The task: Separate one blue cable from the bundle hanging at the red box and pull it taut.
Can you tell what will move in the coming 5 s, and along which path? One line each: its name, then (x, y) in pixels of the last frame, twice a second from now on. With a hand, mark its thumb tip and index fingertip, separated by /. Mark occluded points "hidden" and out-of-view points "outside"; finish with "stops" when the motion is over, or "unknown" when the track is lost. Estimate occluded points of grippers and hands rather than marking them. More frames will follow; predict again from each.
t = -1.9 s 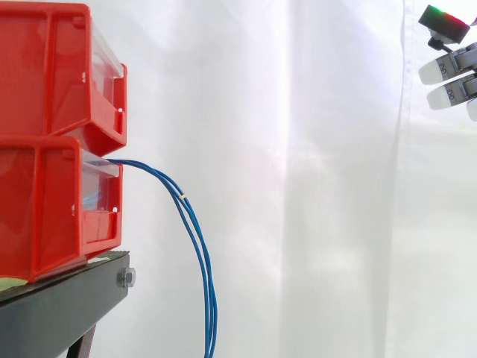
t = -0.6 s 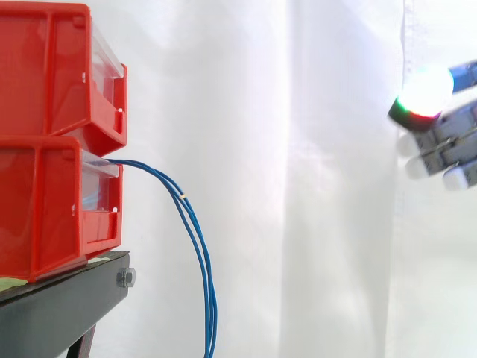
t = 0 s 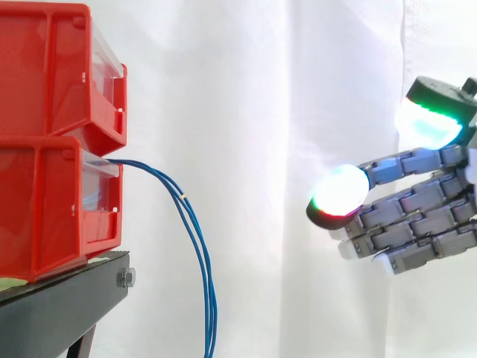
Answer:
blue cable: (196, 230) (196, 230) (196, 230) (196, 230) (196, 230) (197, 230) (208, 226) (226, 216) (214, 224) (206, 229) (208, 227)
blue cable with yellow mark: (198, 227) (198, 227) (198, 227) (198, 227) (198, 227) (199, 227) (211, 222) (230, 214) (216, 222) (207, 226) (209, 225)
blue cable: (191, 233) (191, 233) (191, 233) (191, 233) (191, 233) (192, 233) (206, 227) (225, 215) (211, 226) (202, 232) (205, 229)
five-fingered robot hand: (417, 131)/(334, 192) (341, 178)/(265, 235) (305, 196)/(228, 247) (276, 209)/(199, 261) (258, 217)/(177, 276) (247, 183)/(162, 256) (238, 171)/(169, 230) (233, 177)/(192, 220) (225, 198)/(185, 248) (217, 207)/(178, 261) (209, 193)/(175, 242)

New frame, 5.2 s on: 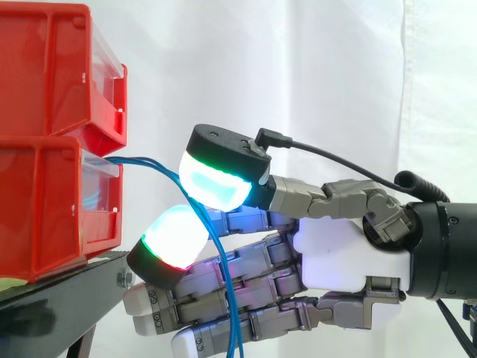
blue cable: (210, 226) (219, 222) (230, 212) (231, 213) (231, 213) (229, 213) (231, 213) (234, 214) (233, 216) (230, 216) (227, 216)
blue cable with yellow mark: (210, 224) (220, 220) (236, 203) (237, 203) (238, 203) (234, 205) (237, 203) (240, 204) (226, 214) (221, 218) (216, 223)
blue cable: (207, 227) (217, 223) (230, 210) (234, 208) (235, 207) (226, 209) (230, 209) (231, 213) (220, 219) (209, 224) (198, 230)
five-fingered robot hand: (206, 187)/(175, 233) (217, 197)/(183, 225) (233, 164)/(192, 196) (226, 162)/(192, 197) (223, 166)/(193, 197) (233, 180)/(194, 197) (222, 145)/(197, 197) (224, 169)/(199, 200) (243, 198)/(201, 203) (240, 206)/(205, 218) (237, 214)/(208, 234)

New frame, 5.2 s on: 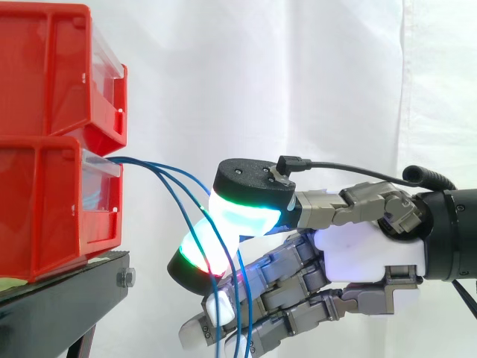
blue cable: (226, 216) (226, 216) (229, 216) (227, 218) (233, 219) (244, 216) (270, 206) (289, 178) (289, 159) (284, 157) (280, 156)
blue cable: (193, 232) (184, 235) stops
five-fingered robot hand: (236, 217)/(209, 240) (236, 191)/(214, 236) (237, 206)/(218, 235) (250, 202)/(214, 241) (246, 195)/(208, 256) (247, 191)/(209, 262) (267, 175)/(234, 248) (288, 139)/(261, 212) (290, 124)/(271, 184) (288, 138)/(274, 177) (288, 142)/(275, 177)

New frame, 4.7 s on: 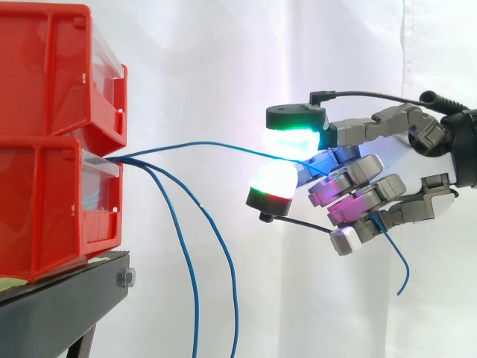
blue cable: (282, 158) (279, 155) (279, 155) (279, 156) (283, 159) (292, 171) (296, 187) (293, 190) (297, 184) stops
five-fingered robot hand: (288, 147)/(275, 176) (288, 139)/(276, 177) (288, 142)/(277, 175) (288, 145)/(277, 174) (290, 150)/(281, 175) (296, 161)/(287, 187) (302, 176)/(292, 204) (303, 181)/(293, 209) (301, 172)/(293, 202) stops

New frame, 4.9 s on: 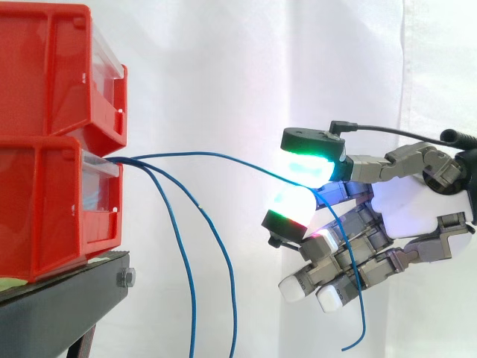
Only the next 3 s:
five-fingered robot hand: (303, 172)/(294, 201) (304, 170)/(296, 200) (306, 168)/(298, 198) (305, 165)/(298, 195) stops

